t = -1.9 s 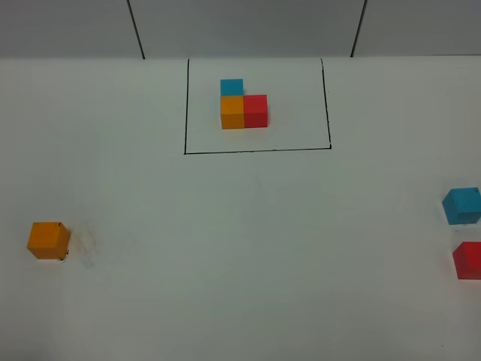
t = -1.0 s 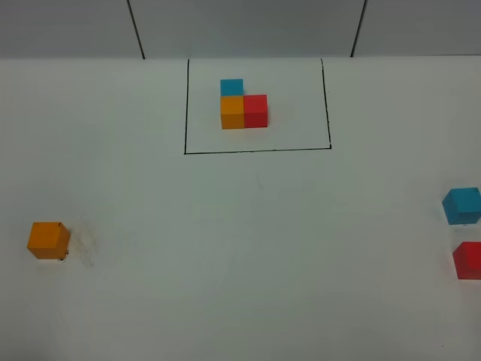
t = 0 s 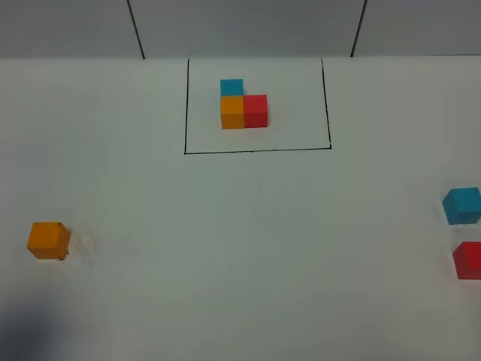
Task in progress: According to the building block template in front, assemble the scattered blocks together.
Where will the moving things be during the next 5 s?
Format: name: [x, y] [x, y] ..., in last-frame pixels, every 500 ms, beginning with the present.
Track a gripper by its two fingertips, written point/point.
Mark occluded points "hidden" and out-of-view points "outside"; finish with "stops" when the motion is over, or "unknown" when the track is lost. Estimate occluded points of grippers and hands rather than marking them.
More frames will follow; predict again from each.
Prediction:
orange cube: [49, 241] [49, 241] [49, 241] [49, 241] [49, 241] [49, 241] [49, 241] [49, 241] [43, 241] [84, 229] [142, 212]
left gripper: outside outside [17, 221]/[0, 224] [40, 212]/[0, 215] [59, 231]/[0, 234] [70, 242]/[2, 246] [73, 242]/[6, 245] [72, 245]/[12, 248] [60, 246]/[20, 244] [96, 239]/[70, 226] [144, 234]/[135, 206]

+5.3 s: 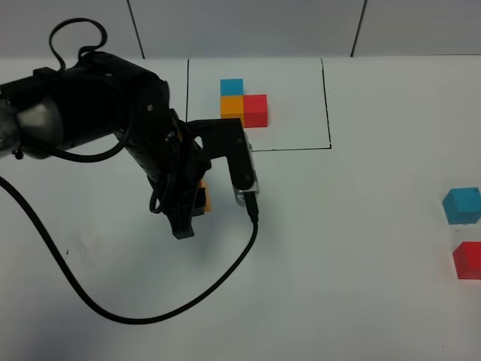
orange cube: [195, 196] [234, 225] [234, 233] [234, 240] stops
left gripper: [184, 235]/[191, 193] [223, 264]/[229, 219] [224, 270]/[230, 225] [225, 277]/[230, 230] [217, 252]/[226, 214] [199, 192]/[217, 175] [68, 102]/[92, 66] outside outside outside outside

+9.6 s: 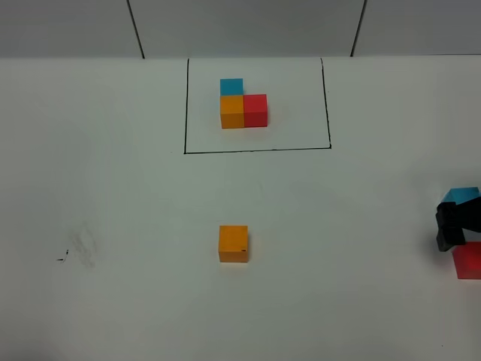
red cube: [471, 260] [471, 260] [471, 260] [471, 260] [471, 259] [440, 220] [378, 203] [313, 209] [278, 222] [272, 227] [265, 232]
right gripper: [443, 250]/[479, 245] [436, 266]/[479, 263] [440, 269]/[479, 265] [444, 272]/[479, 268] [451, 271]/[479, 267] [427, 235]/[451, 220] [375, 226]/[386, 196] [319, 239]/[317, 201] [286, 255]/[284, 214] [278, 259]/[277, 219] [271, 264]/[270, 224]

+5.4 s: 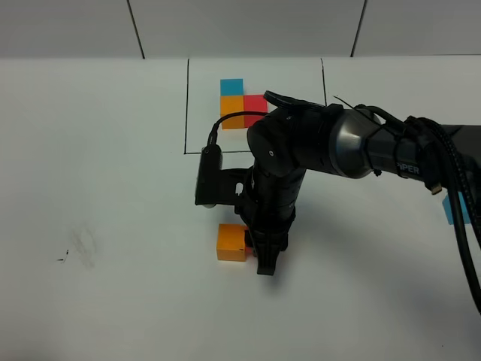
right gripper: [265, 267]/[265, 227] [267, 270]/[267, 230] [269, 273]/[268, 232] [265, 274]/[265, 234] [265, 275]/[265, 234] [271, 275]/[269, 233] [272, 278]/[270, 228] [299, 250]/[316, 222] [400, 175]/[437, 150] [457, 171]/[479, 164] [444, 196]/[479, 191]

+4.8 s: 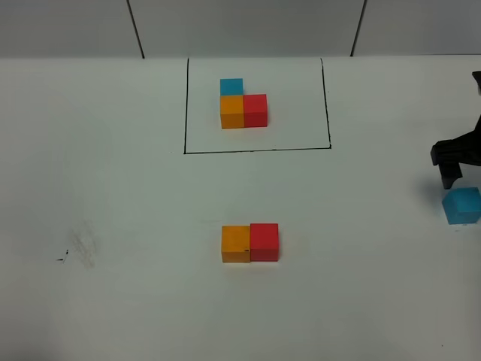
blue cube: [462, 206] [462, 206] [462, 206] [462, 206] [463, 194] [463, 179] [421, 155] [333, 158] [274, 166] [252, 180] [240, 190]
right gripper: [447, 188]/[479, 183] [438, 208]/[479, 204] [437, 207]/[479, 203] [432, 215]/[479, 211] [437, 205]/[479, 201] [444, 189]/[479, 186] [404, 163]/[444, 161] [313, 164]/[351, 165] [257, 174]/[292, 174] [234, 188]/[270, 186] [223, 199]/[259, 196]

